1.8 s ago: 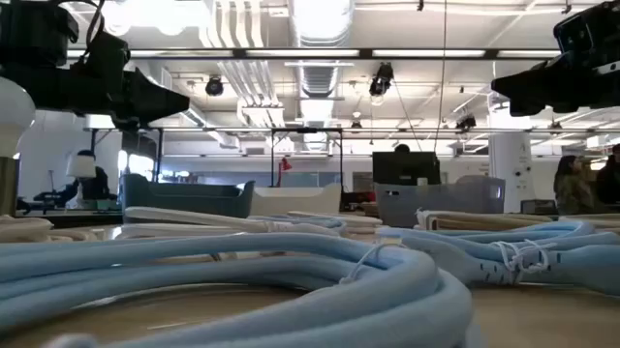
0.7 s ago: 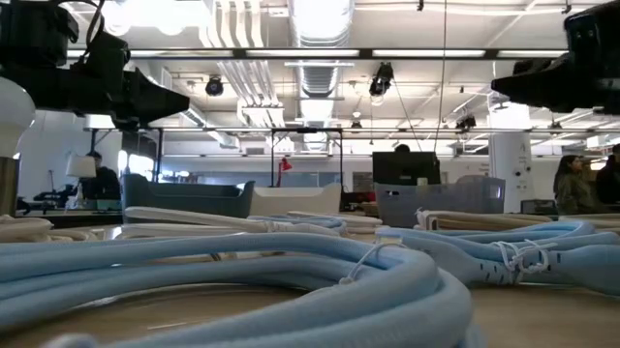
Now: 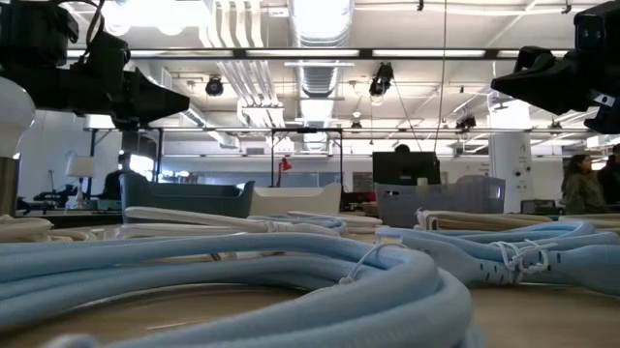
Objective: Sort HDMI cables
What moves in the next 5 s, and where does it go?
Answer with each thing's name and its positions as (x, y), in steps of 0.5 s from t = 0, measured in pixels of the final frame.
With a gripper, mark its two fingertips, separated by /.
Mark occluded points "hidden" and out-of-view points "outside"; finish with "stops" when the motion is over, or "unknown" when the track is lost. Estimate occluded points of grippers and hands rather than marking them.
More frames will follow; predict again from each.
robot's left gripper: (187, 110)/(188, 106) (187, 110)/(188, 106) (187, 110)/(188, 106) (187, 110)/(188, 106) (187, 110)/(188, 106) (187, 110)/(188, 106) (186, 104)/(188, 102) (188, 91)/(190, 88) (200, 51)/(199, 48) (205, 74)/(203, 72) (206, 82)/(206, 81)
robot's right gripper: (492, 88)/(492, 88) (492, 88)/(492, 88) (492, 88)/(492, 88) (492, 88)/(492, 88) (492, 88)/(492, 88) (490, 75)/(490, 75) (482, 41)/(482, 41) (462, 10)/(460, 15) (384, 59)/(385, 67) (348, 175)/(352, 173) (351, 230)/(354, 224)

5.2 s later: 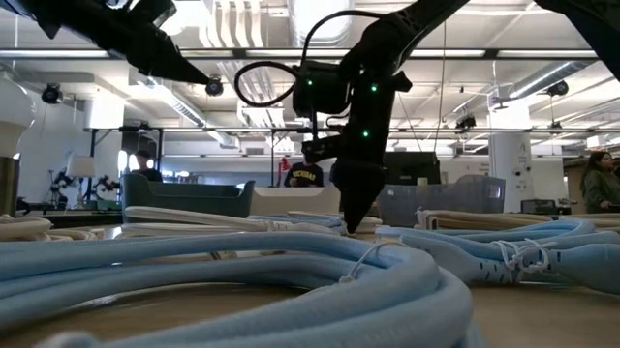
white coiled HDMI cable: (335, 224) (355, 214) (338, 164) (324, 163) (310, 175) (300, 184) (294, 190) stops
robot's right gripper: (350, 234)/(352, 228) (349, 218)/(349, 217) (326, 153)/(327, 153) (262, 114)/(264, 115) (278, 160)/(281, 160) (278, 168)/(282, 168) (275, 163)/(285, 162) (240, 140)/(250, 143) (225, 147)/(233, 153) (212, 143)/(219, 152) (218, 215)/(226, 219)

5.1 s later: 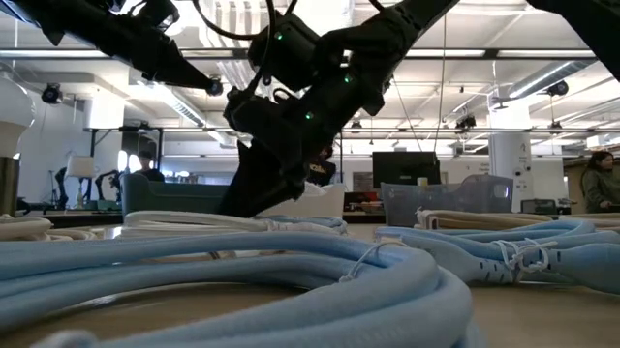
white coiled HDMI cable: (225, 228) (223, 227) (239, 204) (258, 174) (278, 149) (299, 141) (304, 172) (303, 181) (304, 185) stops
robot's right gripper: (218, 221)/(226, 224) (220, 241)/(226, 242) (223, 233)/(224, 234) (238, 167)/(239, 168) (299, 127)/(301, 126) (317, 122)/(319, 121) (321, 156)/(323, 155) (316, 163)/(319, 161) (311, 165)/(319, 157) (296, 148)/(305, 141) (281, 144)/(289, 146)

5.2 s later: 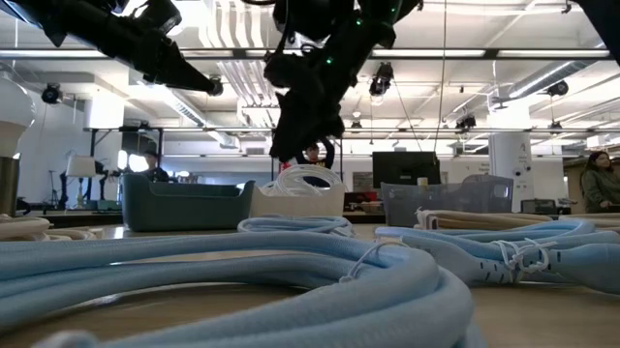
light blue coiled HDMI cable: (295, 227) (303, 226) (311, 224) (310, 205) (295, 159) (274, 119) (258, 101) (248, 109) (245, 111) (241, 113) (236, 115)
robot's left gripper: (211, 90)/(211, 89) (212, 91)/(212, 89) (212, 92)/(212, 90) (216, 83)/(206, 74) (221, 77)/(195, 75) (234, 86)/(207, 87) (244, 89)/(220, 91) (240, 91)/(235, 91) stops
robot's right gripper: (274, 158)/(281, 162) (290, 215)/(296, 217) (299, 241)/(303, 240) (304, 182)/(304, 182) (290, 105)/(290, 106) (268, 88)/(268, 89) (252, 64)/(252, 67) (252, 67)/(252, 70) (253, 69)/(253, 72) (252, 80)/(252, 83) (250, 78)/(250, 92)

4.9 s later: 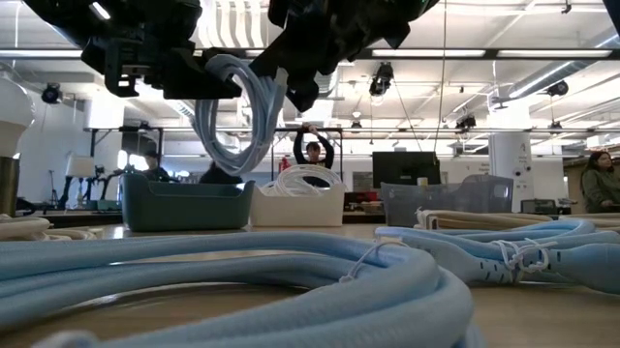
light blue coiled HDMI cable: (238, 114) (229, 119) (214, 126) (178, 148) (167, 179) (163, 186) (164, 186) (167, 189) (171, 193) hidden hidden
robot's left gripper: (236, 92)/(233, 92) (242, 113)/(240, 114) (215, 103)/(215, 104) (183, 139)/(184, 139) (173, 166)/(174, 166) (172, 169)/(173, 171) (168, 152)/(172, 162) (178, 156)/(182, 164) (180, 143)/(186, 152) (190, 137)/(196, 144) (199, 133)/(205, 139)
robot's right gripper: (250, 75)/(249, 85) (287, 80)/(291, 94) (308, 74)/(313, 84) (313, 96)/(318, 105) (314, 100)/(318, 109) (314, 102)/(319, 110) (314, 102)/(319, 110) (331, 112)/(333, 124) (405, 172)/(399, 185) (452, 130)/(467, 155) (536, 224)/(567, 235)

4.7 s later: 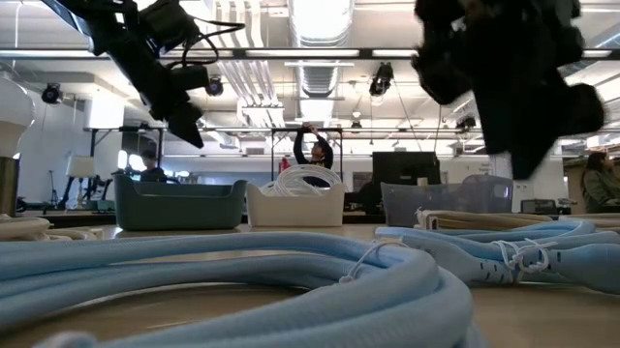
light blue coiled HDMI cable: (504, 253) (493, 252) (482, 251) (481, 250) (471, 253) (361, 208) (289, 161) (282, 158) (289, 164) (289, 177) (283, 180)
light blue coiled HDMI cable: (228, 295) (213, 295) (198, 295) (196, 295) (196, 296) (163, 294) (156, 294) stops
robot's left gripper: (192, 137)/(198, 144) (211, 130)/(217, 134) (216, 128)/(222, 131) (216, 128)/(222, 131) (218, 125)/(224, 128) (231, 123)/(235, 121) (241, 119)/(238, 104) (249, 144)/(247, 130) (256, 129)/(255, 114) (257, 161)/(257, 149) (259, 137)/(257, 122)
robot's right gripper: (497, 161)/(521, 181) (540, 250)/(573, 258) (506, 210)/(532, 219) (532, 268)/(556, 270) (491, 250)/(491, 250) (385, 179)/(385, 179) (315, 135)/(315, 135) (313, 142)/(314, 142) (316, 144)/(316, 143) (309, 139)/(309, 139) (306, 145)/(306, 145)

